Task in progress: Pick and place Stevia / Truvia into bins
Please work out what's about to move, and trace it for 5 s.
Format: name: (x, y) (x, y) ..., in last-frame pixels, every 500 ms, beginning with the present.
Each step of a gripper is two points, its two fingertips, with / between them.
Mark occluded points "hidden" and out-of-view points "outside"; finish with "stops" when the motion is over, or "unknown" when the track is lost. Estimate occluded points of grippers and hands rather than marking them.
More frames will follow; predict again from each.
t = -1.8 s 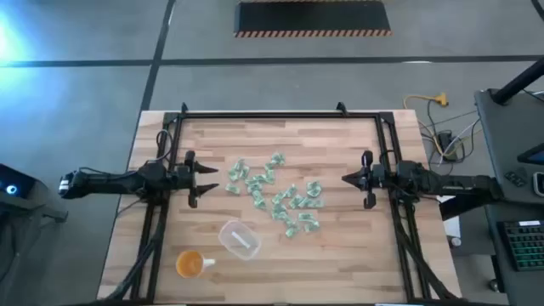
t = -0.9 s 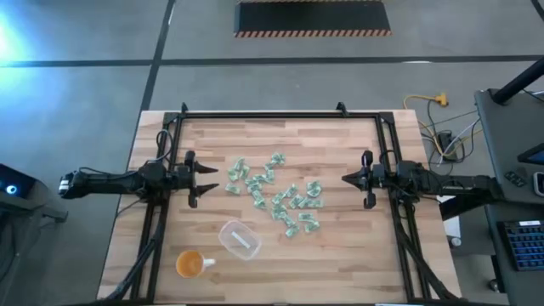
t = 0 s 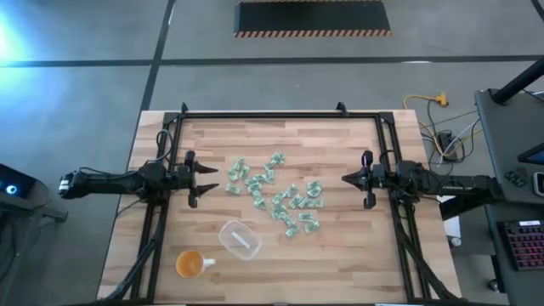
robot's left gripper: (219, 173)/(220, 185) (219, 173)/(220, 185) (219, 173)/(220, 185) (219, 173)/(220, 185) (214, 161)/(216, 174) (212, 156)/(216, 169) (221, 166)/(223, 179) (233, 160)/(237, 171) (230, 161)/(234, 171) stops

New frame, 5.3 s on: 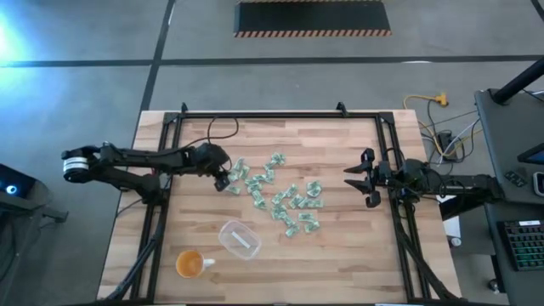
robot's left gripper: (225, 163)/(230, 172) (228, 166)/(233, 175) (230, 169)/(231, 172) (230, 170)/(230, 170) (234, 169)/(234, 169) (228, 171)/(228, 171) (228, 162)/(233, 172) (227, 164)/(233, 172) (232, 168)/(234, 171) (235, 169)/(237, 172) (239, 173)/(239, 174)

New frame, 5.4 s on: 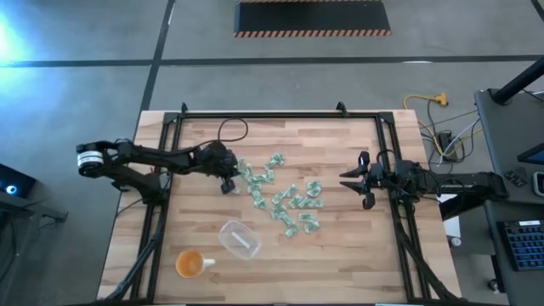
green sweetener packet: (240, 177) (241, 194) (241, 211) (242, 229) stops
green sweetener packet: (314, 203) (314, 203) (314, 203) (314, 203) (314, 203) (314, 203) (314, 203) (314, 203) (310, 205) (291, 215) (259, 237)
robot's left gripper: (240, 172)/(240, 172) (239, 190)/(239, 190) (237, 224)/(237, 224) (243, 223)/(242, 225) (248, 205)/(246, 212) (244, 187)/(244, 194) (243, 187)/(244, 194) (243, 188)/(243, 195) (243, 188)/(243, 195) (243, 191)/(243, 198) (239, 191)/(239, 198)
robot's right gripper: (339, 182)/(339, 177) (339, 183)/(339, 177) (339, 183)/(338, 178) (338, 184)/(338, 179) (337, 198)/(336, 193) (329, 205)/(328, 201) (317, 205)/(316, 199) (316, 206)/(316, 201) (312, 205)/(312, 204) (292, 214)/(292, 214) (260, 236)/(260, 236)

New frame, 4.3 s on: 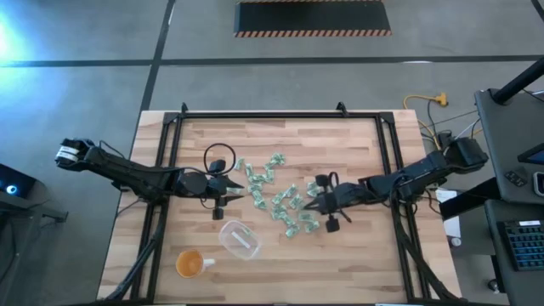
green sweetener packet: (303, 207) (272, 228) (253, 242) (249, 247) stops
green sweetener packet: (233, 189) (233, 189) (233, 189) (233, 189) (233, 189) (233, 189) (233, 189) (234, 190) (234, 204) (236, 224) (239, 235)
robot's left gripper: (243, 188)/(243, 195) (242, 192)/(242, 199) (238, 190)/(238, 197) (237, 189)/(237, 196) (227, 181)/(228, 187) (231, 181)/(231, 187) (232, 184)/(233, 190) (232, 189)/(232, 189) (235, 194)/(235, 194) (233, 231)/(233, 231) (238, 223)/(238, 225)
robot's right gripper: (303, 208)/(303, 208) (271, 231)/(271, 230) (252, 242)/(252, 242) (251, 245)/(249, 240) (276, 236)/(272, 228) (296, 235)/(293, 228) stops

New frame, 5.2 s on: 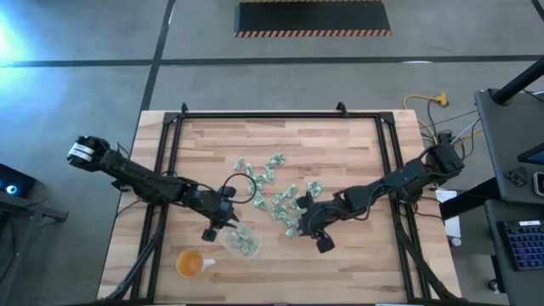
robot's right gripper: (299, 236)/(297, 232) (294, 243)/(292, 239) (291, 240)/(289, 234) (289, 237)/(287, 234) (288, 234)/(288, 234) (281, 236)/(281, 236) (288, 224)/(286, 218) (291, 227)/(289, 220) (291, 222)/(291, 221) stops

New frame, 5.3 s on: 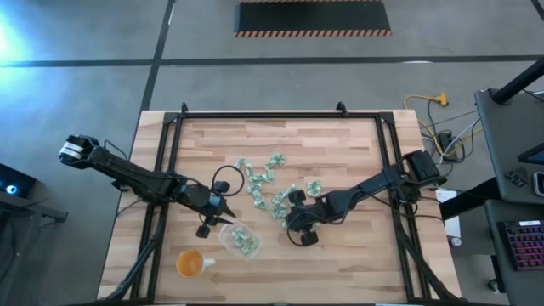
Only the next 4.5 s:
green sweetener packet: (287, 225) (279, 231) (271, 236) (263, 241) (254, 246) (248, 248) stops
robot's left gripper: (235, 217)/(233, 222) (235, 218)/(233, 222) (236, 216)/(234, 221) (238, 191)/(239, 196) (236, 176)/(237, 181) (237, 177)/(238, 181) (242, 181)/(242, 186) (255, 178)/(255, 183) (254, 184)/(254, 188) (252, 189)/(252, 189)
robot's right gripper: (290, 223)/(288, 218) (291, 219)/(291, 218) (283, 220)/(283, 220) (265, 243)/(265, 243) (256, 248)/(256, 248) (250, 250)/(249, 248) (270, 247)/(266, 239) (301, 231)/(298, 224) (308, 226)/(306, 220) (307, 226)/(305, 221)

